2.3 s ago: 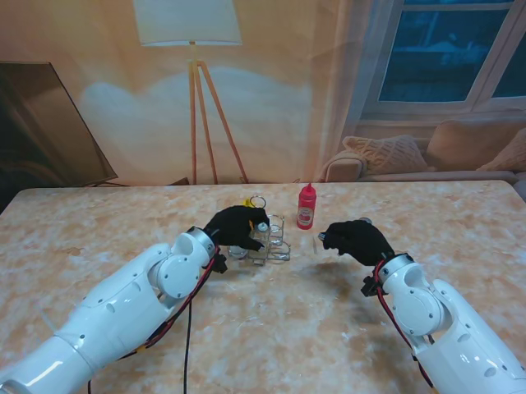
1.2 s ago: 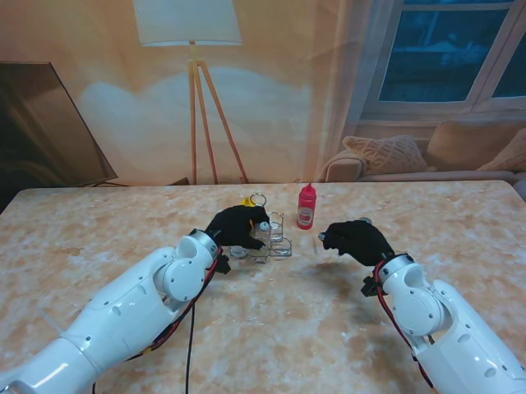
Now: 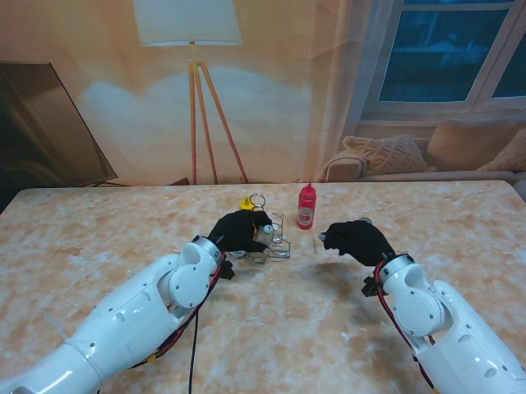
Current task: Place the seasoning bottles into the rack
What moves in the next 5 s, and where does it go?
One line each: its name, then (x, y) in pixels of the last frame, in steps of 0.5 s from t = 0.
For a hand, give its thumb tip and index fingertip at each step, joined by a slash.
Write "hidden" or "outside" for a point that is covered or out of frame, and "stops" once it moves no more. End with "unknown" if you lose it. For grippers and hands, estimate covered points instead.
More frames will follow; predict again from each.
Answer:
left robot hand: (268, 250)/(271, 226) (267, 250)/(270, 226) (265, 250)/(269, 227) (264, 250)/(268, 227) (261, 250)/(265, 227) (258, 248)/(262, 225) (255, 246)/(259, 224) (256, 243)/(261, 221) (253, 239)/(259, 215) (238, 239)/(241, 216) (223, 239)/(222, 217)

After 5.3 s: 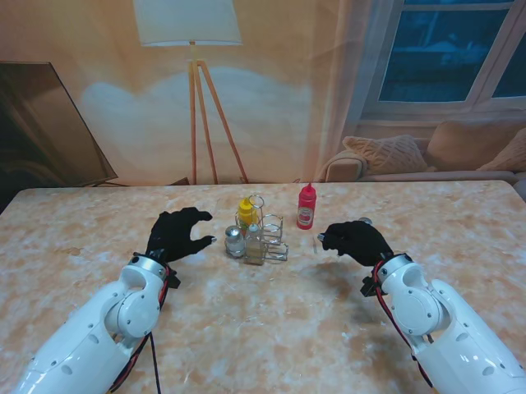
right robot hand: (319, 236)/(324, 249) (319, 229)/(323, 239) (317, 205)/(321, 211) (313, 199)/(316, 196) (308, 199)/(310, 185) (303, 199)/(303, 173) (303, 207)/(302, 182) (303, 207)/(302, 186) stops

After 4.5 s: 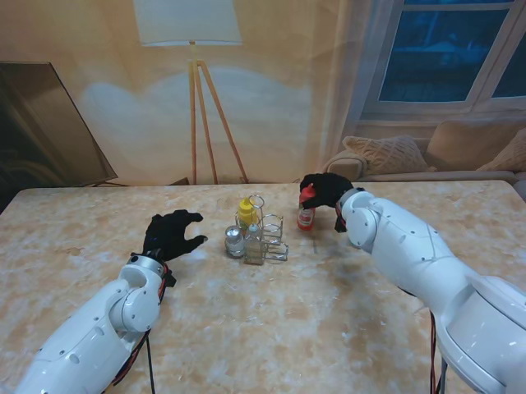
red squeeze bottle: (307, 208) (307, 207) (303, 204) (296, 190) (286, 186) (280, 192) (274, 201) (272, 209) (272, 213) (273, 216) (274, 217)
right robot hand: (301, 206)/(301, 189) (302, 207)/(300, 190) (300, 204)/(295, 188) (293, 192)/(288, 176) (284, 186)/(279, 171) (277, 191)/(271, 177) (270, 198)/(263, 185) (269, 206)/(261, 193) (268, 209)/(260, 197) stops

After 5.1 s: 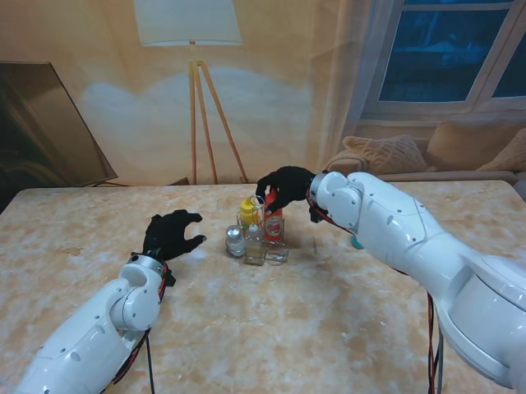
right robot hand: (267, 212)/(260, 200) (266, 211)/(261, 200) (274, 211)/(268, 196) (298, 210)/(293, 194) (337, 227)/(327, 210) (359, 238)/(346, 221) (366, 239)/(353, 222) (365, 238)/(353, 222) (363, 236)/(352, 222) (363, 233)/(354, 223) (357, 230)/(349, 221)

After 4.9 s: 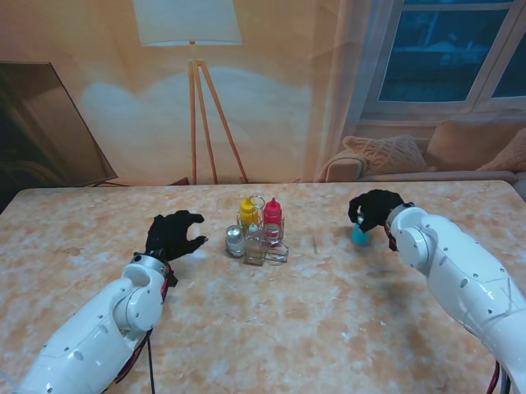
blue shaker with metal cap: (361, 229) (334, 227) (309, 231) (291, 232) (280, 235) (279, 238) (278, 241) (278, 243) stops
right robot hand: (362, 230)/(353, 221) (335, 229)/(326, 220) (310, 231)/(302, 222) (291, 233)/(284, 224) (281, 236)/(273, 226) (279, 239)/(271, 230) (277, 242)/(270, 233) (274, 243)/(269, 235) (273, 245)/(270, 236) (272, 240)/(270, 232) (274, 234)/(274, 227)

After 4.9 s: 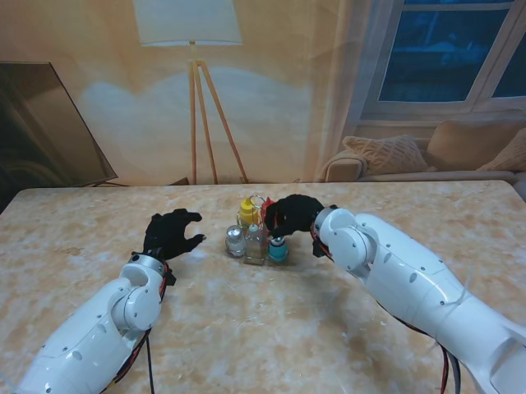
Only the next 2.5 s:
left robot hand: (205, 237)/(201, 218) (205, 237)/(201, 218) (208, 240)/(204, 221) (211, 240)/(207, 223) (215, 240)/(210, 225) (217, 240)/(213, 227)
right robot hand: (271, 236)/(270, 229) (288, 227)/(289, 218) (311, 225)/(316, 222) (318, 229)/(324, 227) (325, 233)/(331, 232) (330, 236)/(337, 236)

